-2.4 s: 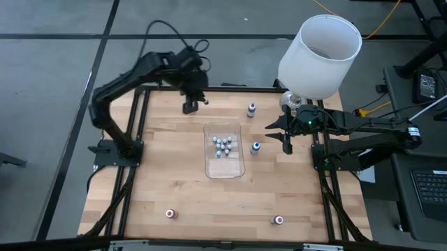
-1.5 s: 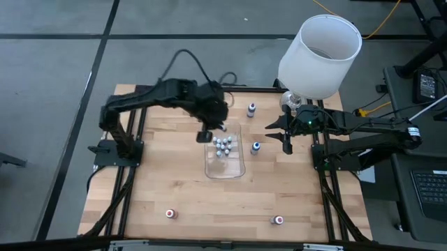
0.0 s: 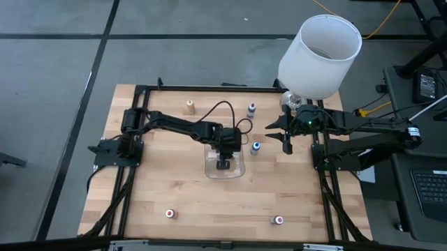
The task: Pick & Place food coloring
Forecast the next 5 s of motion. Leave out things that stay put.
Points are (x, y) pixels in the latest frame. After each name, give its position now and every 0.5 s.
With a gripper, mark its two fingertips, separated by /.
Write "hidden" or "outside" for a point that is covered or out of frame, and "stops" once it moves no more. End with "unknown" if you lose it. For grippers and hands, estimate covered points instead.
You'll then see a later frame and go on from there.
red food coloring bottle: (172, 214) (172, 214) (172, 214) (172, 214) (172, 214) hidden hidden hidden hidden hidden (192, 176)
robot's left gripper: (233, 154)/(233, 156) (233, 151)/(233, 154) (236, 148)/(235, 154) (191, 168)/(191, 175) (167, 186)/(169, 193) (160, 200)/(161, 212) (170, 208)/(168, 220) (177, 208)/(173, 219) (176, 210)/(174, 218) (176, 195)/(173, 204) (192, 173)/(192, 181)

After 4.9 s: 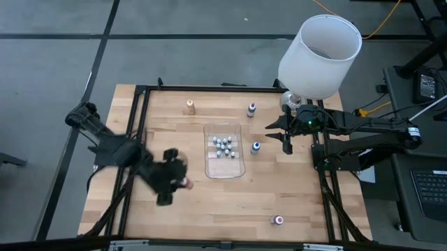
red food coloring bottle: (186, 183) (216, 149) (217, 160) (217, 161) stops
robot's left gripper: (185, 178)/(185, 186) (217, 144)/(217, 152) (219, 156)/(219, 163) (218, 158)/(218, 164) (218, 158)/(218, 165) (217, 157)/(217, 166) (205, 148)/(208, 157) (185, 124)/(191, 131) (181, 90)/(187, 98) (183, 90)/(188, 97) (189, 101)/(192, 108)

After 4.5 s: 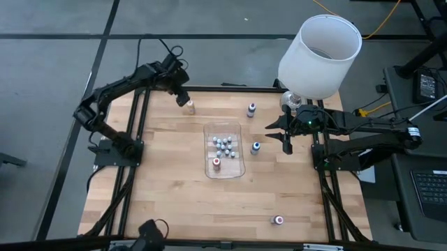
yellow food coloring bottle: (191, 107) (191, 107) (195, 106) (200, 104) hidden hidden hidden hidden hidden hidden hidden
robot's left gripper: (183, 90)/(188, 97) (189, 101)/(192, 108) (191, 102)/(193, 107) (196, 101)/(198, 106) (201, 104)/(203, 111) (217, 128)/(220, 134) (227, 148)/(230, 154) (229, 151)/(231, 157) (229, 156)/(232, 162) stops

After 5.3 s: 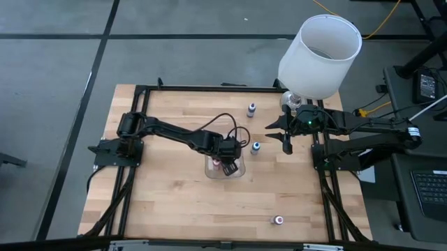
robot's left gripper: (228, 153)/(232, 159) (225, 155)/(229, 161) (229, 140)/(233, 150) (200, 112)/(204, 121) (181, 124)/(181, 125) (173, 132)/(173, 132) (177, 138)/(177, 138) stops
robot's right gripper: (265, 135)/(265, 129) (265, 135)/(265, 129) (265, 135)/(265, 129) (265, 135)/(265, 129) (265, 135)/(265, 129) (265, 135)/(265, 129) (265, 135)/(265, 129) (265, 135)/(265, 129) (265, 135)/(265, 128) (261, 133)/(260, 127) (256, 127)/(257, 120)

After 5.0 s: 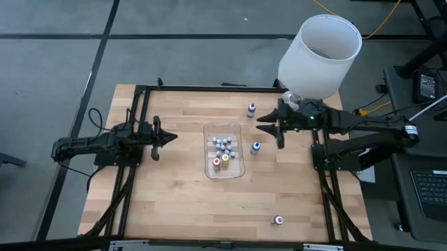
dark blue food coloring bottle: (251, 110) (251, 110) hidden hidden (251, 110) (251, 110) (251, 110) hidden (235, 106) (242, 114) (242, 129)
robot's right gripper: (256, 127)/(257, 120) (244, 114)/(249, 103) (246, 110)/(252, 99) (250, 110)/(256, 99) (250, 109)/(256, 98) (250, 115)/(256, 103) (250, 115)/(255, 105) (252, 114)/(255, 108) (241, 105)/(243, 99) (247, 114)/(249, 107) (265, 139)/(267, 131)

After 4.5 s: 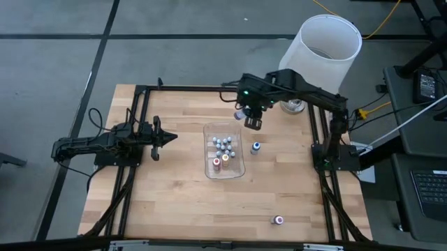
dark blue food coloring bottle: (242, 114) (242, 129) (243, 145) (241, 155) (236, 154) (236, 155) hidden hidden hidden hidden (235, 158)
robot's right gripper: (247, 114)/(249, 107) (265, 139)/(267, 131) (252, 152)/(252, 144) (247, 156)/(246, 149) (238, 154)/(237, 146) (241, 158)/(240, 151) (238, 160)/(237, 153) (237, 162)/(235, 152) (238, 155)/(238, 144) (234, 147)/(235, 137) (245, 150)/(246, 140)

